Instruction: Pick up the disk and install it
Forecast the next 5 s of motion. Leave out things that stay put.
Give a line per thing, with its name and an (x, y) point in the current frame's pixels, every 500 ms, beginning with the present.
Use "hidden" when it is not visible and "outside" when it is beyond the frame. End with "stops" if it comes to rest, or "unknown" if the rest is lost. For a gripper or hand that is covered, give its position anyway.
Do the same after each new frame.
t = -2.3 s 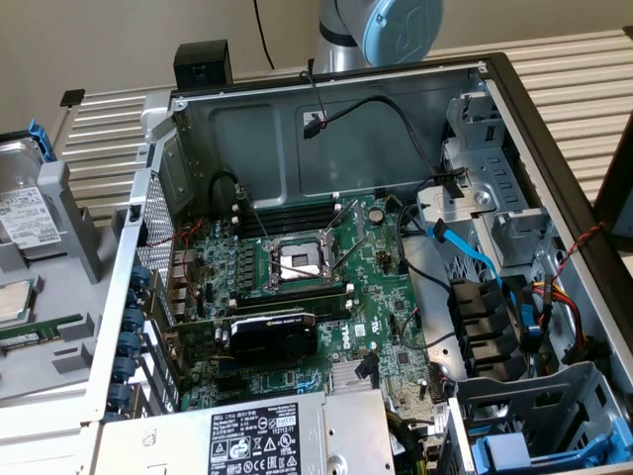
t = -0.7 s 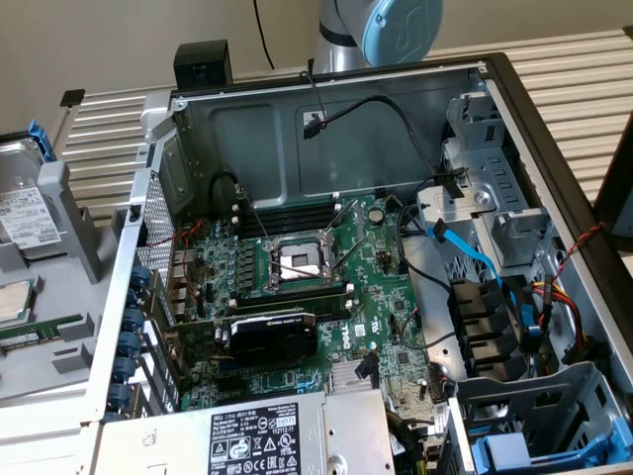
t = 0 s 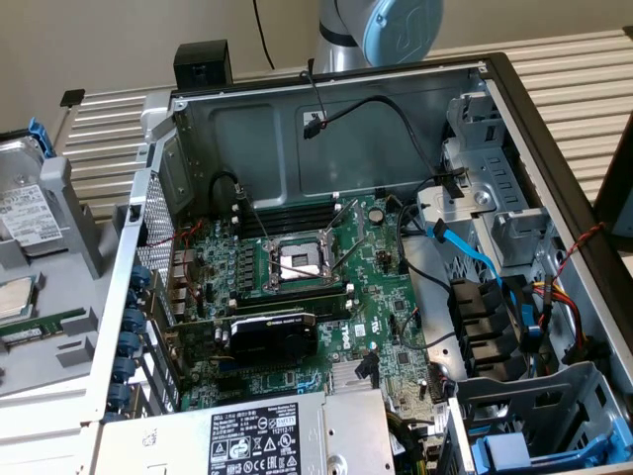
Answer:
hard disk in blue caddy: (23, 194) (23, 195) (22, 194) (20, 191) (16, 180) (12, 167) (7, 155) (3, 142) (2, 127) (1, 112) (2, 99)

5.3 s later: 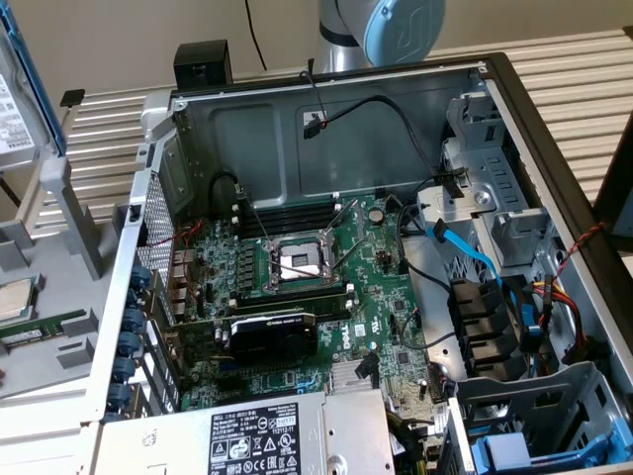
hard disk in blue caddy: (2, 92) (4, 80) (5, 66) (4, 53) (5, 50) (9, 41) (13, 28) (20, 17) (28, 9) (42, 9) (55, 8)

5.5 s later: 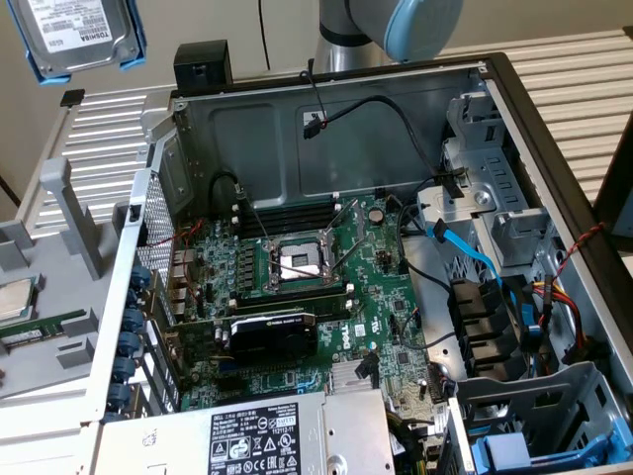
hard disk in blue caddy: (68, 8) (80, 13) (94, 16) (108, 19) (122, 19) (126, 19) (139, 18) (159, 18) (174, 21) (188, 24) (203, 28)

